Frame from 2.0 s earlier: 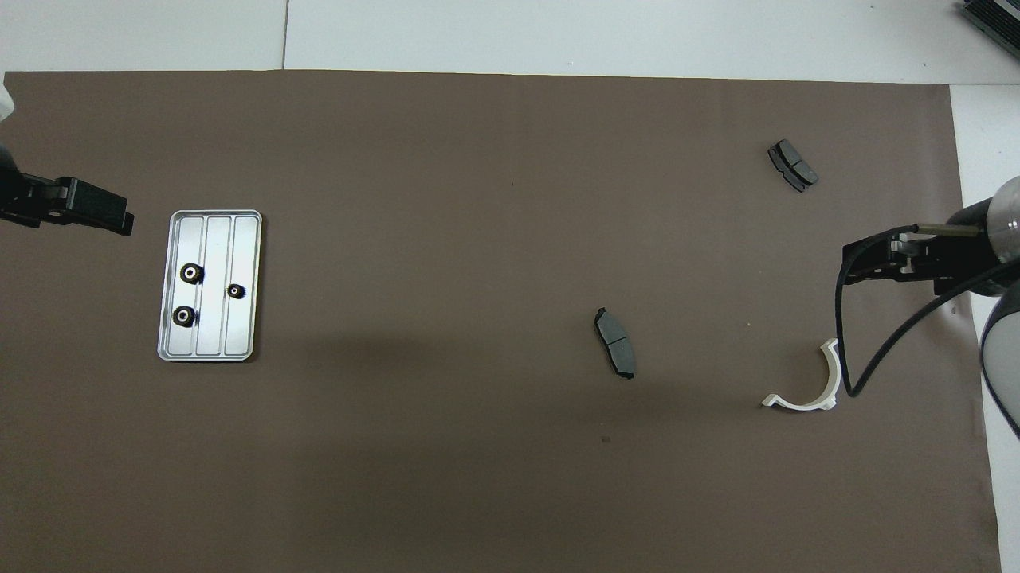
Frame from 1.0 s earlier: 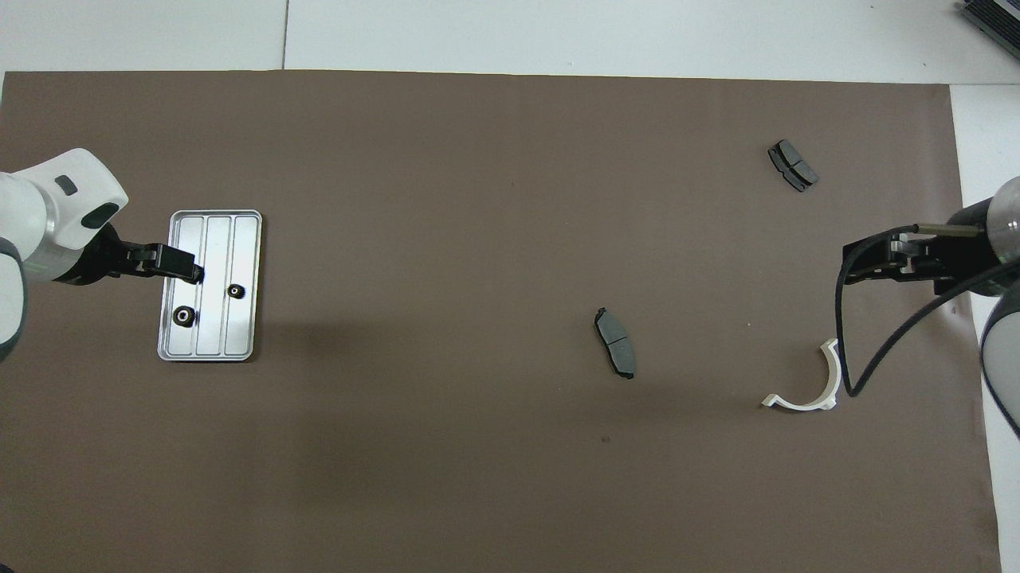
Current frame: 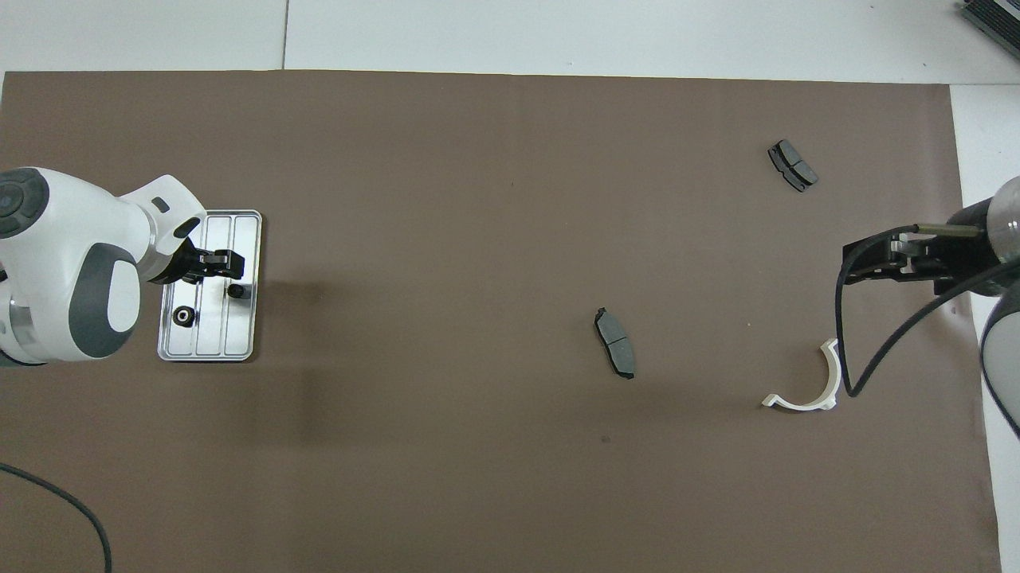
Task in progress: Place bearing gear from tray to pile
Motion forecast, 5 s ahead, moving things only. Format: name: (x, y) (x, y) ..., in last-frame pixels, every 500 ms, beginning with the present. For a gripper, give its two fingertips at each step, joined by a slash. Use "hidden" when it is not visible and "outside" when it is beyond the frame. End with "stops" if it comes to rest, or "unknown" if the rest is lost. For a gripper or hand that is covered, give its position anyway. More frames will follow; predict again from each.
small black bearing gear: (236, 291) (236, 291) (236, 291) (236, 291) (236, 291) (236, 290) (253, 273) (362, 286) hidden hidden (496, 310)
robot's left gripper: (236, 270)/(190, 270) (241, 276)/(212, 278) (243, 281)/(220, 282) (242, 281)/(222, 282) (240, 282)/(226, 283) (240, 282)/(226, 283) (249, 260)/(234, 262) (385, 285)/(370, 288) (489, 298)/(475, 302) (509, 295)/(479, 302) (450, 240)/(394, 252)
robot's right gripper: (938, 283)/(849, 273) (937, 283)/(849, 273) (938, 283)/(849, 273) (937, 283)/(849, 273) (937, 283)/(849, 273) (937, 283)/(849, 273) (937, 283)/(849, 273) (937, 283)/(849, 273) (938, 283)/(849, 273) (937, 278)/(849, 269) (902, 262)/(818, 256)

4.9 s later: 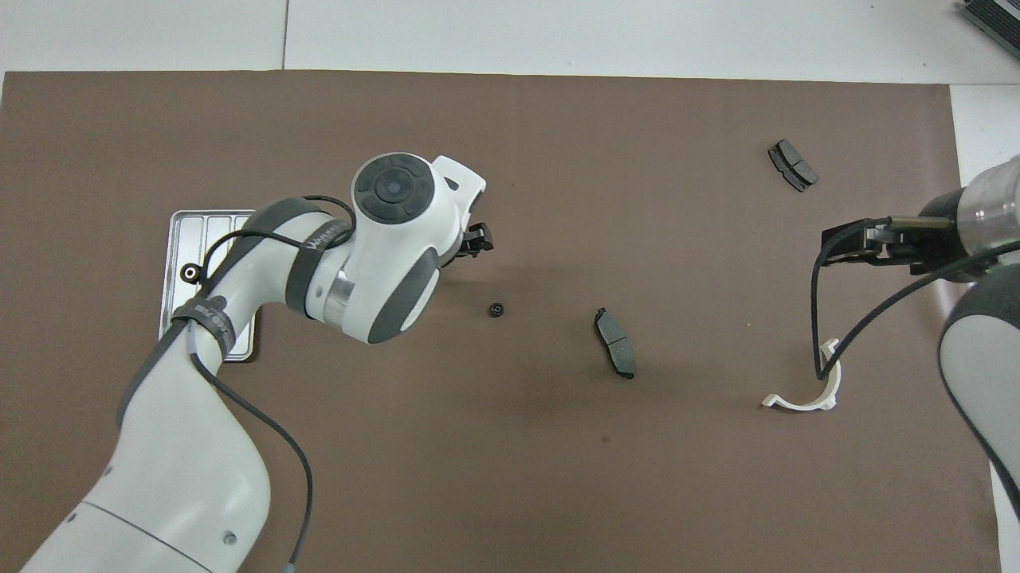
black bearing gear: (191, 274) (191, 274) (191, 274) (191, 274) (191, 274) (191, 274) (191, 274) (191, 274) (220, 257) (369, 267) hidden
robot's left gripper: (469, 249)/(413, 262) (324, 215)/(268, 216) (224, 234)/(174, 225) (208, 264)/(164, 256) (212, 268)/(175, 263) (212, 272)/(179, 269) (207, 276)/(180, 274) (202, 277)/(183, 275) (216, 261)/(195, 260) (374, 263)/(353, 268) (488, 296)/(468, 302)
robot's right gripper: (912, 263)/(828, 255) (769, 256)/(695, 256) (623, 283)/(559, 281) (553, 306)/(495, 306) (532, 306)/(481, 309) (519, 300)/(482, 302) (515, 298)/(482, 300) (509, 299)/(496, 299) (548, 259)/(535, 259) (646, 205)/(633, 205) (685, 202)/(670, 201)

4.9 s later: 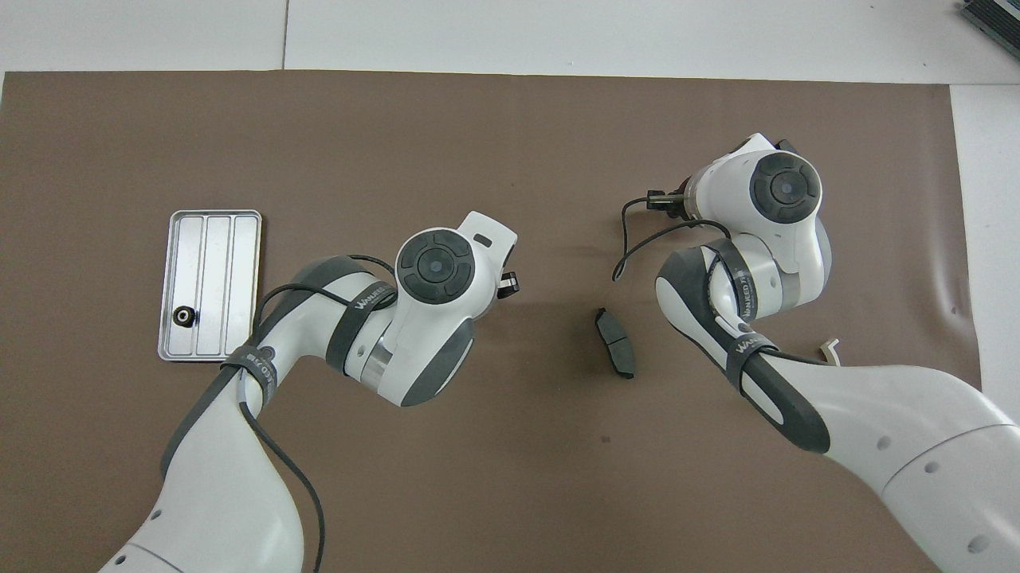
black bearing gear: (183, 317) (183, 317) (183, 317) (183, 317) (183, 317) (183, 317) (185, 317) (197, 313) (218, 291) (317, 271) hidden
robot's left gripper: (484, 294)/(464, 300) (499, 299)/(467, 307) (384, 239)/(337, 250) (220, 261)/(175, 256) (199, 310)/(156, 307) (210, 319)/(168, 321) (207, 317)/(178, 319) (212, 315)/(191, 315) (221, 288)/(199, 289) (360, 282)/(338, 287) (491, 298)/(470, 306)
robot's right gripper: (682, 202)/(669, 201) (703, 198)/(660, 196) (678, 210)/(620, 208) (577, 251)/(518, 250) (522, 285)/(466, 286) (510, 294)/(463, 296) (507, 296)/(465, 298) (497, 296)/(477, 296) (560, 262)/(539, 261) (665, 281)/(643, 281) (686, 320)/(665, 320)

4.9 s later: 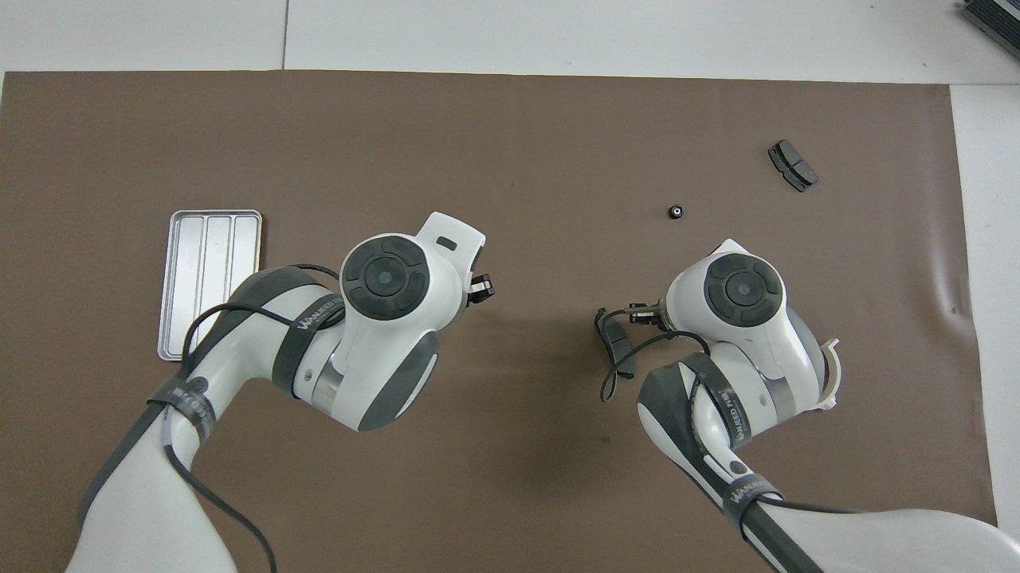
robot's left gripper: (465, 299)/(443, 306) (506, 293)/(487, 300) (508, 276)/(458, 294) (326, 216)/(265, 226) (159, 223)/(94, 223) (103, 218)/(16, 214) (110, 282)/(22, 277) (122, 261)/(34, 255) (123, 256)/(35, 249) (123, 253)/(35, 246) (95, 253)/(6, 250)
robot's right gripper: (680, 315)/(659, 315) (704, 328)/(678, 328) (720, 315)/(663, 316) (660, 296)/(601, 295) (552, 292)/(495, 290) (524, 288)/(470, 289) (519, 293)/(481, 293) (515, 287)/(495, 287) (593, 253)/(572, 252) (701, 265)/(679, 266) (751, 283)/(731, 285)

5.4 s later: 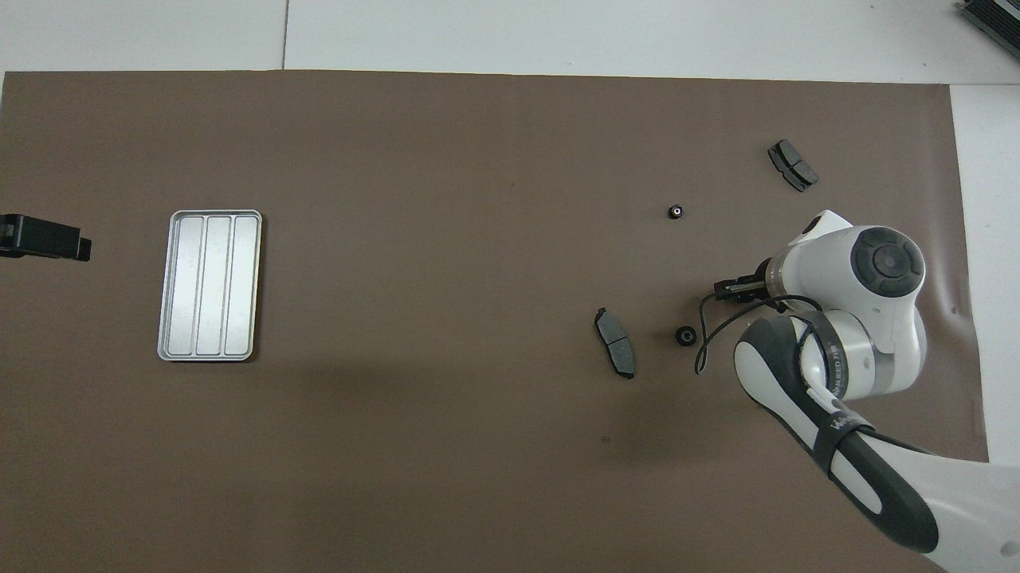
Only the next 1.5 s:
robot's right gripper: (767, 283)/(729, 288) (812, 260)/(749, 263) (894, 256)/(814, 252) (935, 276)/(847, 270)

